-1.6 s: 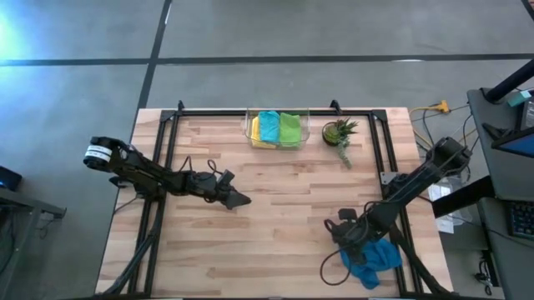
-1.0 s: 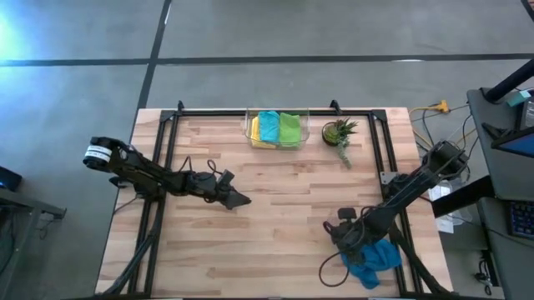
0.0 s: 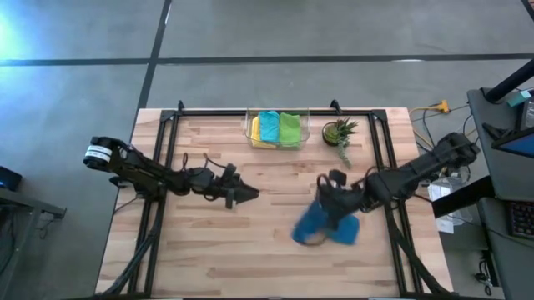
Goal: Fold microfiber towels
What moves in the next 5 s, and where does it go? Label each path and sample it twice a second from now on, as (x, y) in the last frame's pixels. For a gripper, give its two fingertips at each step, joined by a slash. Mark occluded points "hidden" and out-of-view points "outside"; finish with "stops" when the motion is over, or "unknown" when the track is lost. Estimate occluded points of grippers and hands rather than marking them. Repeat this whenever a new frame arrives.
blue microfiber towel: (326, 223) (320, 213) (314, 203) (309, 196) (307, 195) (304, 194) (300, 196) (288, 218) (282, 235) (281, 240) (282, 231)
robot's left gripper: (259, 193)/(259, 196) (268, 190)/(269, 196) (278, 193)/(279, 204) (283, 183)/(286, 196) (281, 183)/(284, 196) (276, 185)/(278, 193) (265, 188)/(265, 188) (245, 217)/(245, 217) (232, 255)/(232, 255) (242, 215)/(242, 215) (248, 196)/(248, 196)
robot's right gripper: (316, 202)/(316, 202) (305, 174)/(305, 174) (305, 180)/(305, 180) (303, 180)/(303, 180) (299, 177)/(300, 177) (299, 177)/(299, 177) (308, 178)/(308, 178) (322, 207)/(323, 207) (325, 247)/(325, 247) (317, 213)/(317, 213) (313, 192)/(313, 192)

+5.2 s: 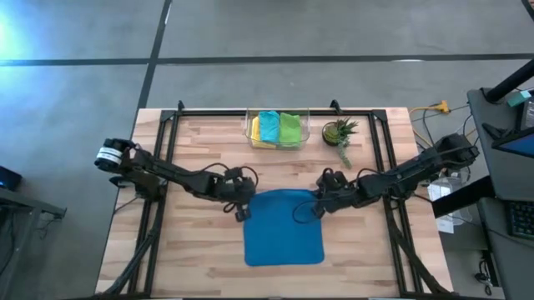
robot's left gripper: (253, 196)/(253, 196) (247, 192)/(247, 192) (245, 184)/(248, 192) (232, 254)/(229, 260) (238, 255)/(236, 261) (243, 252)/(240, 258) (247, 254)/(242, 266) (255, 257)/(249, 271) (250, 260)/(250, 261) (248, 260)/(248, 260) (245, 261)/(245, 261)
robot's right gripper: (312, 192)/(312, 192) (317, 192)/(318, 191) (315, 197)/(320, 191) (332, 256)/(329, 244) (322, 269)/(318, 259) (317, 265)/(316, 260) (315, 258)/(314, 258) (315, 258)/(314, 258) (313, 261)/(313, 261) (308, 269)/(308, 269) (312, 266)/(312, 266)

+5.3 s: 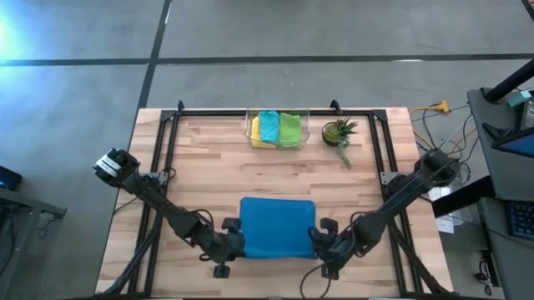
blue microfiber towel: (278, 228) (278, 225) (278, 222) (278, 218) (278, 217) (277, 217) (275, 218) (274, 218) (274, 218) (273, 220) (270, 225)
robot's left gripper: (245, 256)/(245, 256) (249, 236)/(249, 236) (248, 220)/(248, 220) (250, 208)/(250, 208) (247, 200)/(248, 205) (245, 206)/(247, 216) (241, 222)/(243, 230) (246, 218)/(247, 223) (244, 218)/(244, 218) (246, 240)/(246, 240) (263, 252)/(263, 252)
robot's right gripper: (313, 253)/(313, 253) (310, 226)/(310, 226) (311, 215)/(311, 215) (309, 207)/(309, 207) (312, 202)/(313, 200) (305, 211)/(307, 205) (305, 239)/(306, 235) (297, 246)/(298, 242) (300, 239)/(301, 236) (299, 226)/(300, 225) (316, 207)/(317, 206)

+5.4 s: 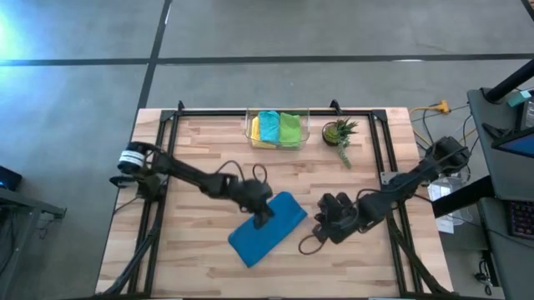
blue microfiber towel: (267, 228) (262, 224) (257, 219) (251, 216) (242, 216) (242, 215) (242, 219) stops
robot's left gripper: (274, 217)/(274, 217) (278, 203)/(278, 203) (279, 199)/(279, 199) (247, 191)/(247, 191) (240, 186)/(240, 186) (232, 225)/(232, 225) (235, 251)/(235, 251) (236, 257)/(236, 257) (236, 255)/(236, 255) (221, 262)/(221, 262) (216, 259)/(216, 259)
robot's right gripper: (315, 216)/(316, 215) (316, 220)/(317, 219) (318, 221)/(319, 219) (316, 216)/(317, 215) (304, 216)/(305, 215) (275, 228)/(276, 227) (256, 254)/(256, 253) (267, 252)/(268, 251) (264, 256)/(264, 254) (275, 251)/(274, 249) (285, 235)/(285, 233)

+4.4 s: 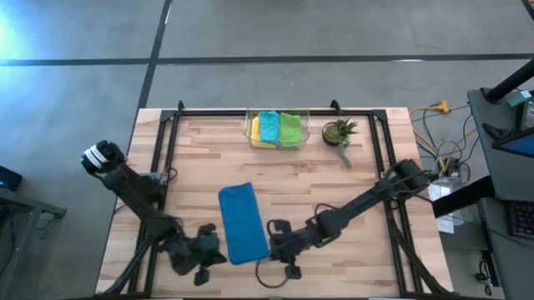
robot's left gripper: (227, 261)/(227, 261) (214, 262)/(214, 262) (226, 257)/(222, 266) (236, 255)/(229, 267) (237, 261)/(232, 270) (233, 263)/(232, 265) (231, 265)/(231, 265) (232, 266)/(232, 266) (237, 268)/(237, 268) stops
robot's right gripper: (269, 258)/(269, 256) (285, 236)/(284, 234) (286, 234)/(286, 232) (286, 235)/(286, 234) (289, 241)/(289, 239) (288, 241)/(288, 240) (279, 246)/(279, 244) (276, 255)/(274, 250) (271, 263)/(265, 255) (270, 268)/(266, 263) (270, 260)/(269, 259)

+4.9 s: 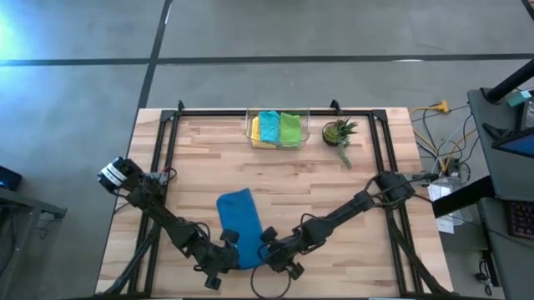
blue microfiber towel: (241, 229) (247, 231) (249, 234) (249, 235) (249, 235) (249, 238) (247, 240) (247, 239) (247, 236) stops
robot's left gripper: (239, 268)/(239, 268) (240, 268)/(240, 268) (239, 270)/(239, 271) (247, 269)/(243, 281) (248, 269)/(245, 283) (248, 272)/(246, 278) (244, 275)/(244, 276) (251, 274)/(249, 285) (252, 275)/(252, 288) (247, 273)/(247, 276) (246, 273)/(246, 273)

